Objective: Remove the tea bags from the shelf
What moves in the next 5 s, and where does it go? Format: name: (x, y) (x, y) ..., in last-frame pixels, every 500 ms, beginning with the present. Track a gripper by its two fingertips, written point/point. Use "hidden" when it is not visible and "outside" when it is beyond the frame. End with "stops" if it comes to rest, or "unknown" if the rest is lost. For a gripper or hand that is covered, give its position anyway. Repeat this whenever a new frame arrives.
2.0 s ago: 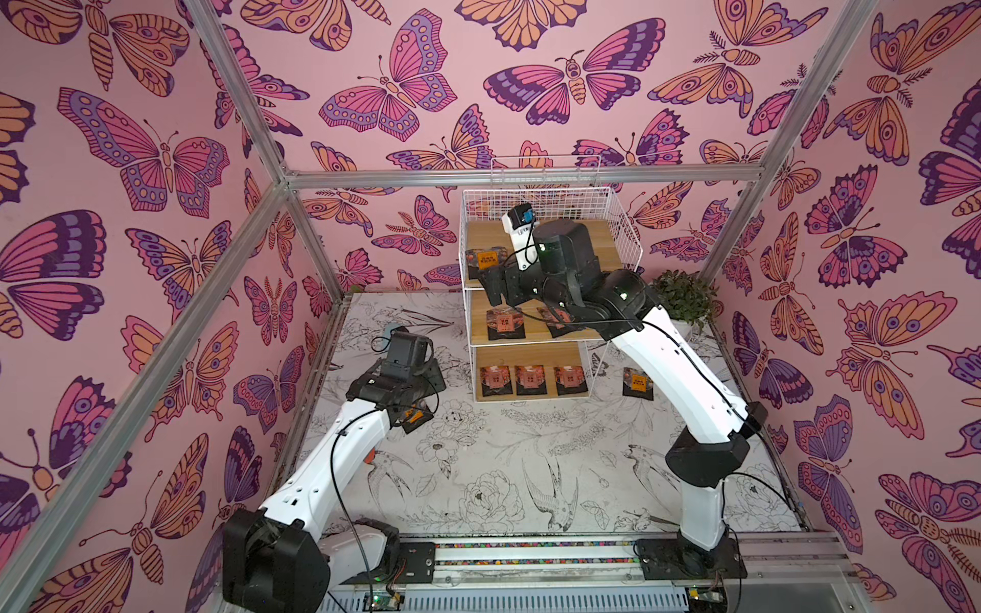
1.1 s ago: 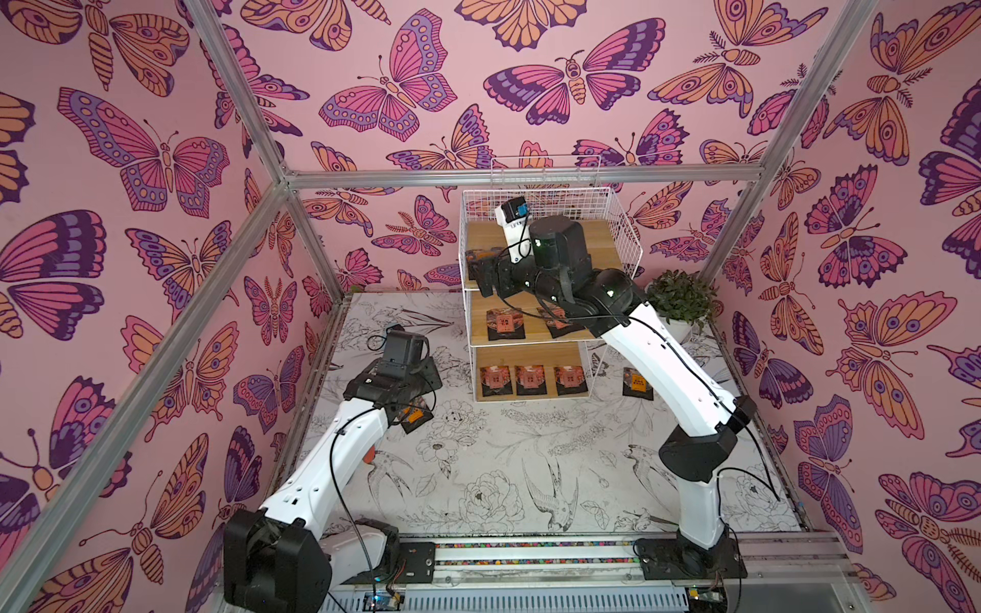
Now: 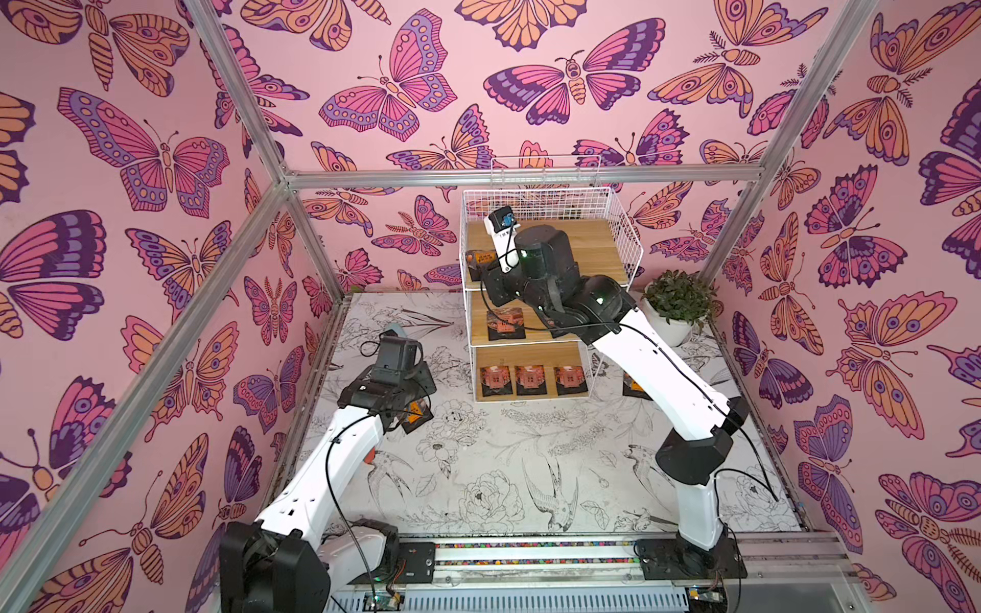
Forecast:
black tea bag with orange label: (483, 262) (492, 256) (518, 262) (571, 289) (625, 362) hidden hidden hidden (646, 418) (642, 422) (639, 424)
robot's right gripper: (478, 268)/(498, 259) (494, 264)/(497, 263) (512, 268)/(513, 267) (579, 297)/(581, 296) (638, 378)/(640, 377) (663, 401)/(665, 402) (650, 398)/(652, 398) (647, 406)/(648, 407) (643, 419)/(649, 421) (639, 426)/(660, 434) (646, 426)/(657, 430)

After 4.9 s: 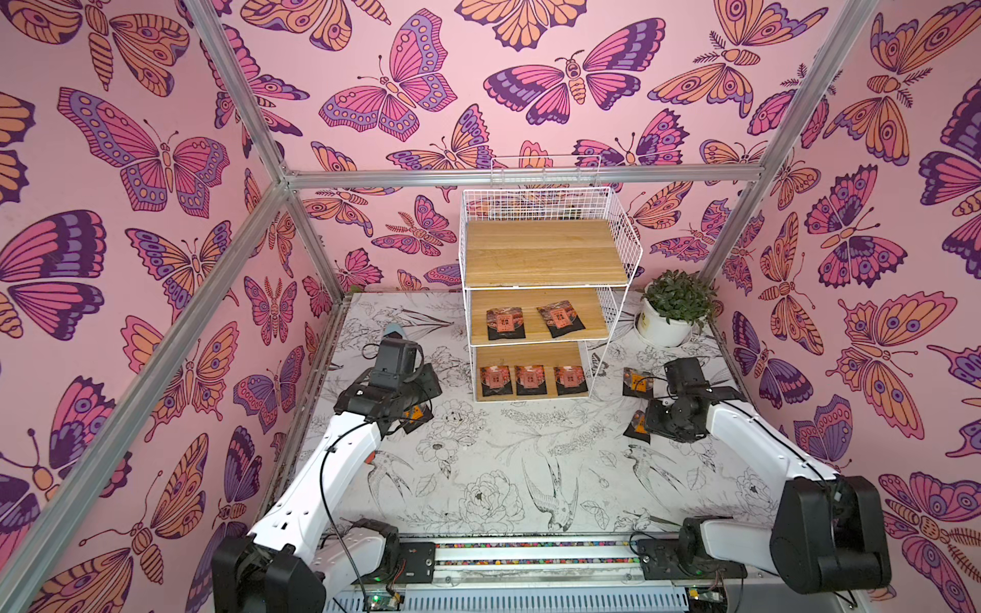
robot's left gripper: (416, 386)/(437, 378) (416, 386)/(436, 378) (414, 388)/(435, 380) (414, 388)/(434, 380) (414, 390)/(435, 382) (416, 390)/(437, 383) (434, 389)/(457, 384) (501, 375)/(529, 375) (547, 348)/(589, 348) (551, 340)/(595, 339) (547, 335)/(591, 335)
robot's right gripper: (645, 425)/(661, 431) (643, 424)/(645, 424) (642, 428)/(643, 428) (643, 413)/(645, 413) (642, 422)/(644, 422) (642, 421)/(644, 421) (644, 387)/(649, 389) (638, 387)/(649, 391) (637, 385)/(651, 391) stops

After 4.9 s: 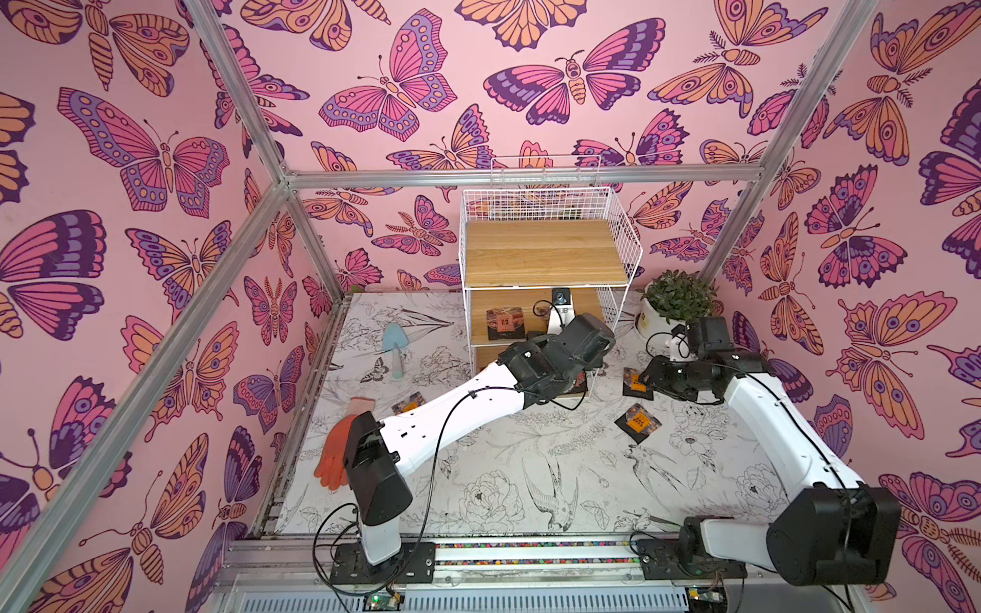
robot's left gripper: (547, 337)/(591, 337) (551, 332)/(595, 333) (552, 331)/(596, 331) (550, 329)/(593, 330) (550, 328)/(591, 329) (552, 328)/(577, 327) (556, 329)/(562, 328) (550, 330)/(556, 330) (535, 330)/(569, 329) (552, 326)/(594, 329) (556, 327)/(601, 332)

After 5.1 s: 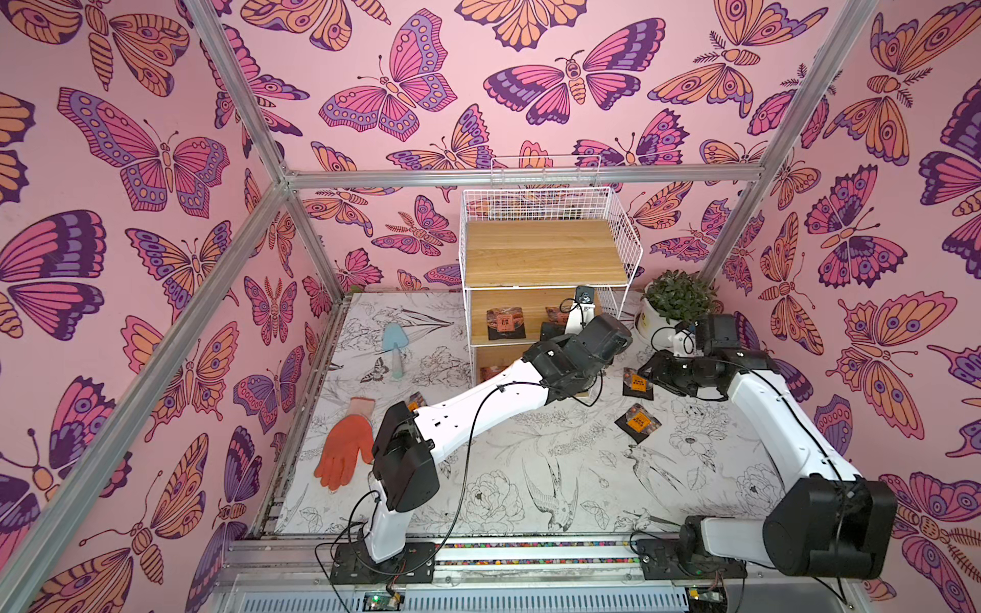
robot's left gripper: (556, 327)/(601, 332) (552, 326)/(596, 330) (551, 327)/(594, 330) (554, 328)/(577, 328) (556, 327)/(557, 327) (558, 332)/(559, 332) (549, 347)/(549, 347) (493, 394)/(493, 394) (435, 455)/(435, 455) (449, 451)/(449, 450) (443, 451)/(465, 448)

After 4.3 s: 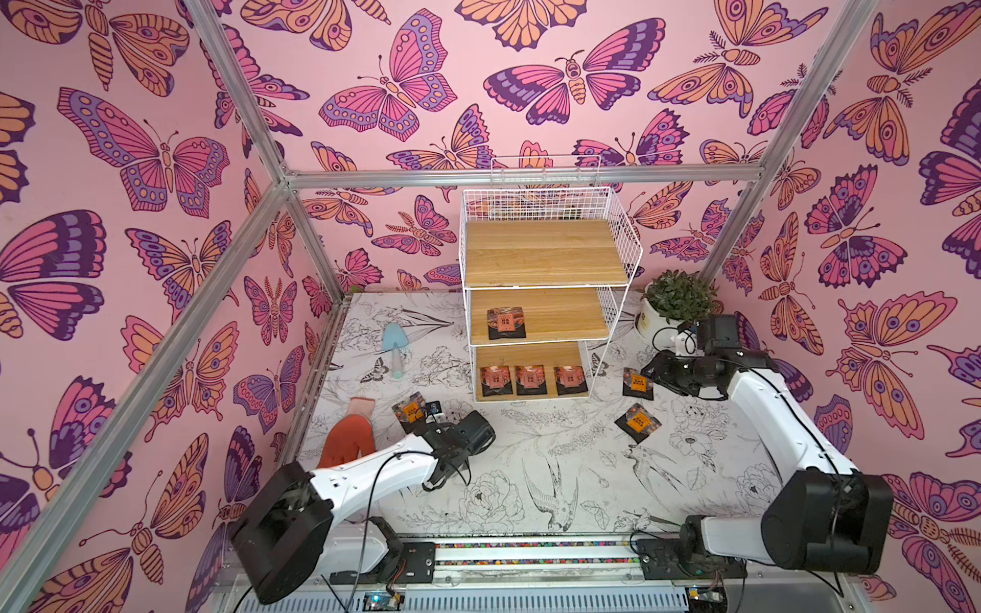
black tea bag with orange label: (412, 412) (412, 412) (412, 412) (412, 412) (412, 412) hidden (412, 412) (412, 412) (422, 400) stops
robot's left gripper: (439, 456)/(439, 456) (449, 450)/(458, 448) (441, 443)/(471, 437) (451, 439)/(454, 439) (454, 446)/(457, 445) (423, 428)/(441, 422) (387, 431)/(415, 419) (393, 416)/(413, 408) (406, 401)/(422, 394) (421, 387)/(439, 381) (442, 383)/(446, 381)

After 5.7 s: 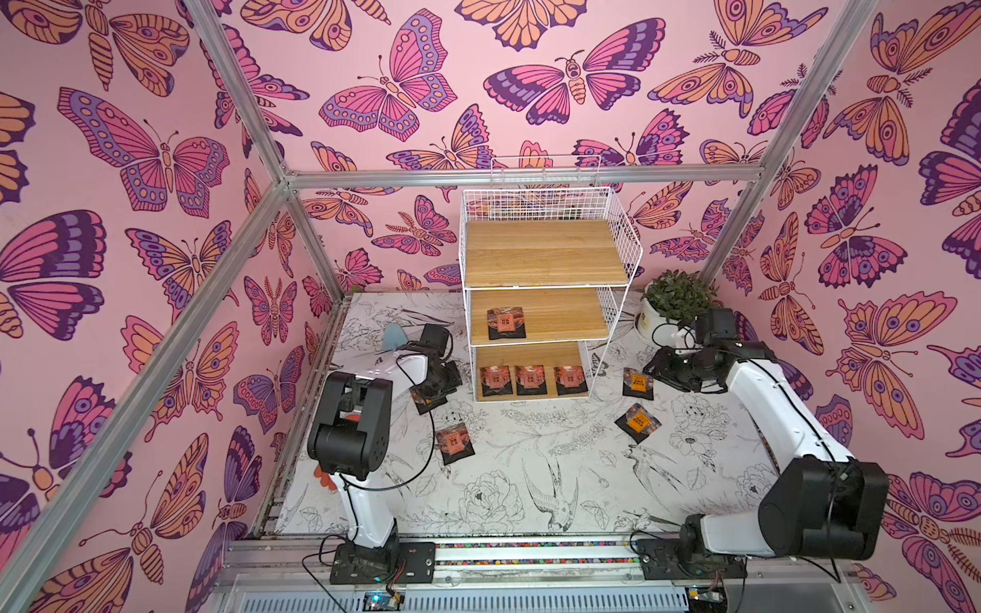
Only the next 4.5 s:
black tea bag with red label: (454, 443) (454, 443) (454, 443) (454, 443) (454, 443) (445, 443) (429, 442) stops
robot's left gripper: (450, 391)/(454, 389) (445, 397)/(449, 395) (448, 392)/(456, 390) (437, 439)/(458, 434) (445, 443)/(469, 442) (442, 444)/(462, 443) (411, 451)/(430, 447) (419, 446)/(442, 441) stops

